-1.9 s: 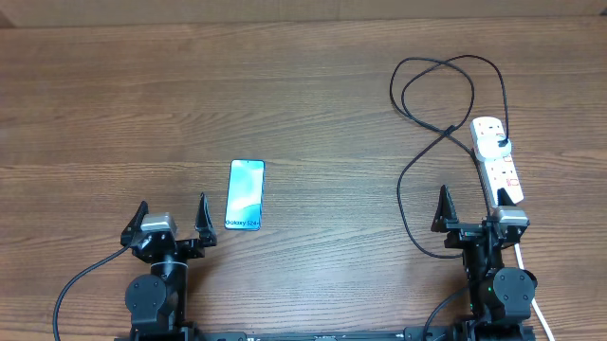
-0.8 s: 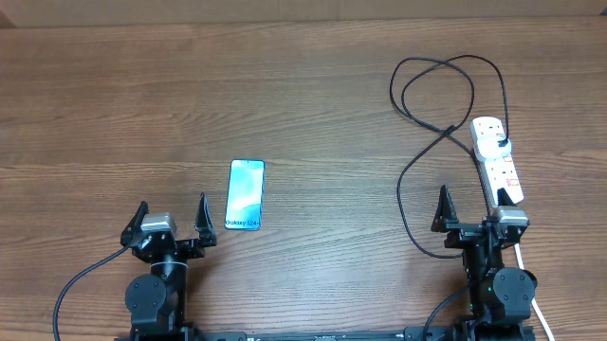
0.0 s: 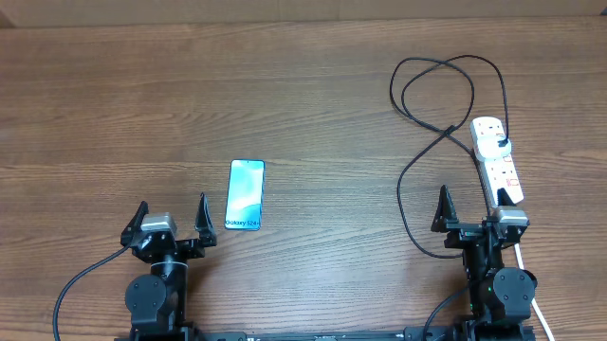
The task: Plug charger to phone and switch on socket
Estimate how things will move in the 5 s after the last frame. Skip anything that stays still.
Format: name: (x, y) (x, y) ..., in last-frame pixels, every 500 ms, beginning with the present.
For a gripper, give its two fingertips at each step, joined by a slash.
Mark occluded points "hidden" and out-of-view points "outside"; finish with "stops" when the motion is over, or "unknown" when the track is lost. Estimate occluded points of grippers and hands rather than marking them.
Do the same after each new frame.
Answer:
robot's left gripper: (146, 203)/(198, 197) (156, 198)/(208, 197) (153, 195)/(210, 199) (160, 152)/(216, 149) (206, 147)/(256, 143) (215, 179)/(260, 175) (218, 184)/(262, 182) (219, 195)/(261, 193) (224, 194)/(255, 193) (221, 196)/(258, 192) (219, 197)/(261, 191)

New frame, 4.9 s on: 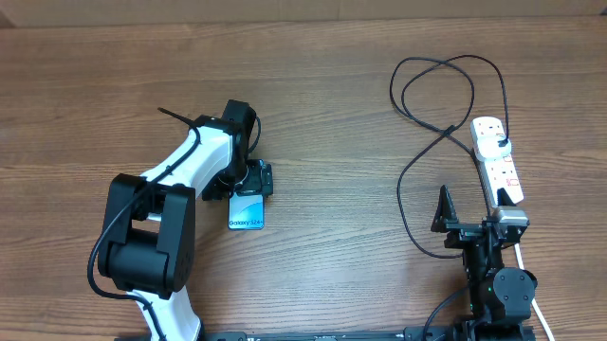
blue-screen smartphone: (248, 194) (247, 194) (245, 194) (264, 195) (285, 192) (311, 176) (318, 171) (324, 166) stops
robot's left gripper: (219, 196)/(261, 191) (222, 197)/(257, 194) (226, 197)/(254, 194) (243, 197)/(269, 194) (271, 195)/(294, 192) (308, 175)/(322, 170) (324, 170)/(328, 161) (324, 173)/(329, 156) (324, 174)/(329, 152) stops
robot's right gripper: (446, 188)/(498, 190) (446, 188)/(498, 190) (446, 188)/(498, 190) (446, 188)/(498, 190) (446, 188)/(498, 190) (446, 188)/(498, 190) (446, 188)/(498, 190) (446, 188)/(498, 190) (446, 188)/(498, 190) (446, 188)/(498, 190) (433, 190)/(473, 190)

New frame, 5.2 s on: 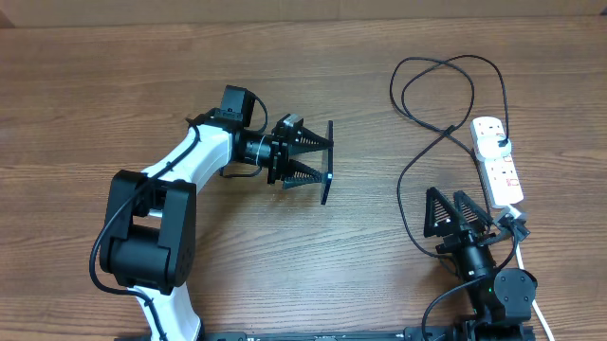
robot's right gripper: (432, 190)/(457, 193) (435, 195)/(472, 199) (442, 180)/(487, 185) (368, 182)/(408, 181) (331, 192)/(368, 189) (321, 189)/(372, 185) (307, 176)/(358, 176) (308, 175)/(348, 176) (315, 176)/(340, 176) (319, 177)/(334, 177) (324, 177)/(330, 177)

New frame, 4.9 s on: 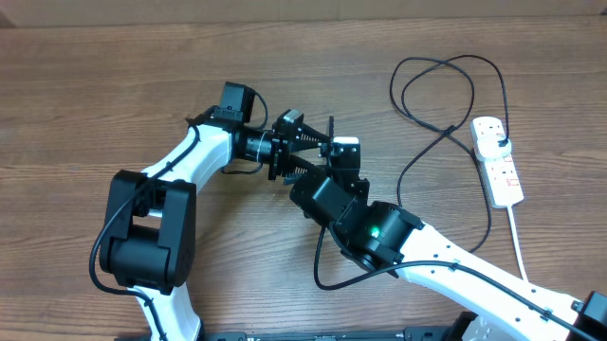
blue-screen smartphone: (328, 159) (324, 157) (320, 156) (321, 153) (422, 161) (401, 152) (391, 143) (419, 136) (381, 138) (363, 138) (363, 138)
robot's left gripper: (324, 171)/(330, 148) (322, 169)/(328, 146) (322, 171)/(329, 142) (322, 159)/(329, 130) (255, 98)/(256, 86) (179, 155)/(197, 140) (183, 175)/(198, 163) (208, 190)/(202, 176) (236, 194)/(231, 181) (243, 155)/(251, 146) (306, 149)/(314, 129)
robot's right gripper: (322, 177)/(331, 177) (329, 176)/(330, 176) (325, 175)/(325, 175) (330, 171)/(330, 171) (411, 178)/(411, 178) (388, 164)/(388, 164) (385, 156)/(385, 156) (446, 158)/(446, 158) (384, 157)/(384, 157) (370, 156)/(370, 156) (369, 156)/(369, 156)

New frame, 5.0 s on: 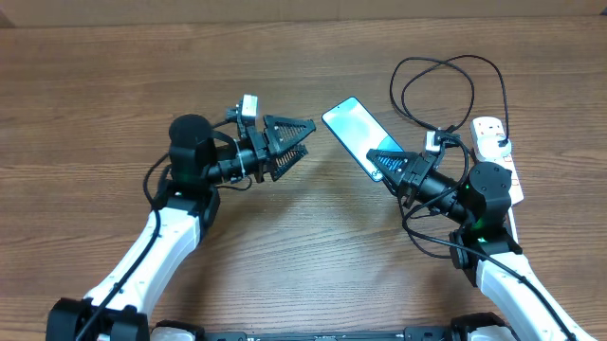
blue-screen smartphone: (363, 138) (340, 144) (329, 143) (327, 139) (326, 136) (316, 143) (303, 151) (291, 160) stops
robot's left gripper: (306, 149)/(314, 129) (314, 147)/(317, 130) (323, 145)/(326, 130) (325, 140)/(326, 133) (325, 137)/(325, 137) (322, 143)/(322, 143) (275, 151)/(275, 151) (283, 161)/(283, 161) stops
robot's right gripper: (369, 156)/(369, 156) (330, 170)/(330, 170) (332, 160)/(332, 160) (330, 155)/(330, 155) (329, 153)/(329, 153) (325, 159)/(325, 168) (323, 182)/(335, 194) (400, 155)/(419, 172) (448, 133)/(464, 151) (442, 134)/(454, 145) (440, 140)/(450, 149)

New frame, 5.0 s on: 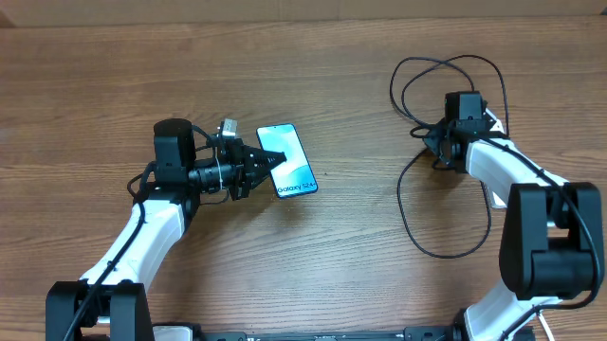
blue-screen smartphone: (287, 161) (287, 161) (287, 161) (287, 161) (287, 161) (287, 161) (288, 162) (290, 156) (292, 150) (302, 138) (301, 130)
black charger cable: (447, 135) (447, 137) (446, 143) (440, 156) (437, 161) (437, 161) (437, 161) (437, 164) (438, 168) (428, 166) (422, 163)
robot's left gripper: (283, 160)/(283, 160) (283, 160)/(283, 160) (283, 160)/(283, 160) (282, 160)/(282, 160) (283, 161)/(283, 161) (283, 161)/(283, 161) (284, 162)/(284, 161) (284, 162)/(284, 161) (289, 152)/(289, 152) (302, 138)/(302, 138) (303, 134)/(303, 134)
robot's right gripper: (440, 140)/(450, 149) (439, 142)/(446, 148) (436, 157)/(436, 157) (387, 203)/(395, 206) (372, 188)/(405, 195) (369, 189)/(386, 191) (373, 185)/(383, 186) (373, 186)/(373, 186) (368, 213)/(369, 213) (334, 220)/(334, 220) (320, 208)/(320, 208)

